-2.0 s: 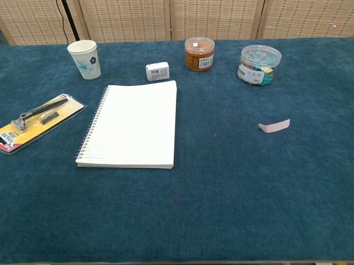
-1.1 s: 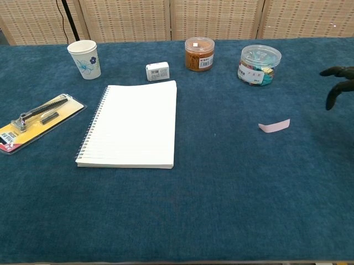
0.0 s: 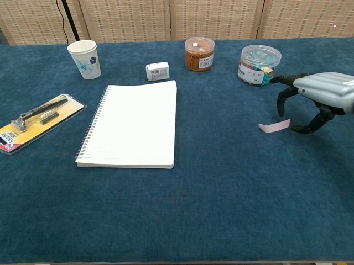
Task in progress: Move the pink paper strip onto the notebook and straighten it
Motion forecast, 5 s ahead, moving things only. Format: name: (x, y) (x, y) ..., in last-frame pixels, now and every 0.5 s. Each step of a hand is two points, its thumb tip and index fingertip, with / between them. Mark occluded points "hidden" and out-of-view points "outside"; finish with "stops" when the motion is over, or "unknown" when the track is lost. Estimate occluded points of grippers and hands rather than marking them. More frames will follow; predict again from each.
pink paper strip: (274, 127) (274, 127) (274, 127) (274, 127) (259, 120) (206, 104) (166, 103) (142, 106) (136, 113) (137, 114) (143, 113)
right robot hand: (293, 129)/(281, 115) (288, 128)/(283, 121) (286, 128)/(283, 123) (284, 127)/(285, 125) (269, 120)/(270, 117) (218, 103)/(219, 100) (177, 103)/(178, 100) (154, 105)/(154, 102) (148, 109)/(148, 107) (150, 109)/(150, 107) (157, 113)/(131, 89)

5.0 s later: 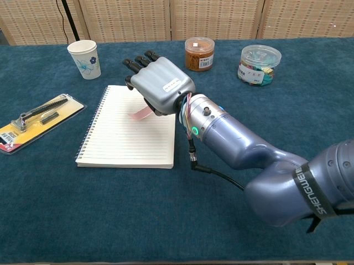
right robot hand: (157, 113)/(131, 89) (177, 90)/(146, 45) (268, 60)/(252, 0) (346, 71)/(351, 0) outside outside outside outside outside outside outside
left robot hand: outside outside outside outside (23, 87)/(56, 31) (72, 114)/(105, 65) (85, 123)/(113, 78) (98, 120)/(118, 78) (113, 131)/(127, 96) (123, 142)/(136, 108) (128, 149)/(143, 114)

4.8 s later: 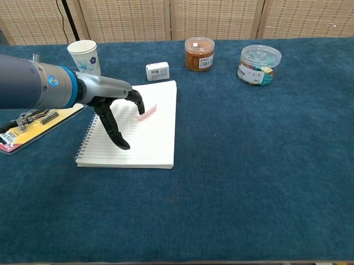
left robot hand: (129, 149)/(142, 114) (128, 150)/(143, 114) (126, 154)/(142, 119) (122, 157)/(138, 123) (119, 158)/(135, 123) (121, 158)/(138, 124) (121, 159)/(138, 125) (120, 161)/(136, 126) (118, 162)/(135, 126) (118, 164)/(136, 127) (118, 167)/(137, 130)

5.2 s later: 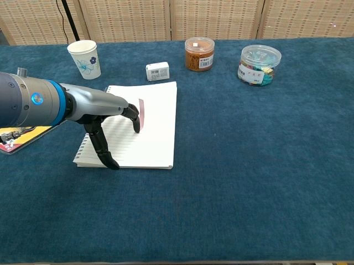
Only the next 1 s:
left robot hand: (118, 168)/(137, 132) (108, 149)/(126, 114) (50, 114)/(87, 55)

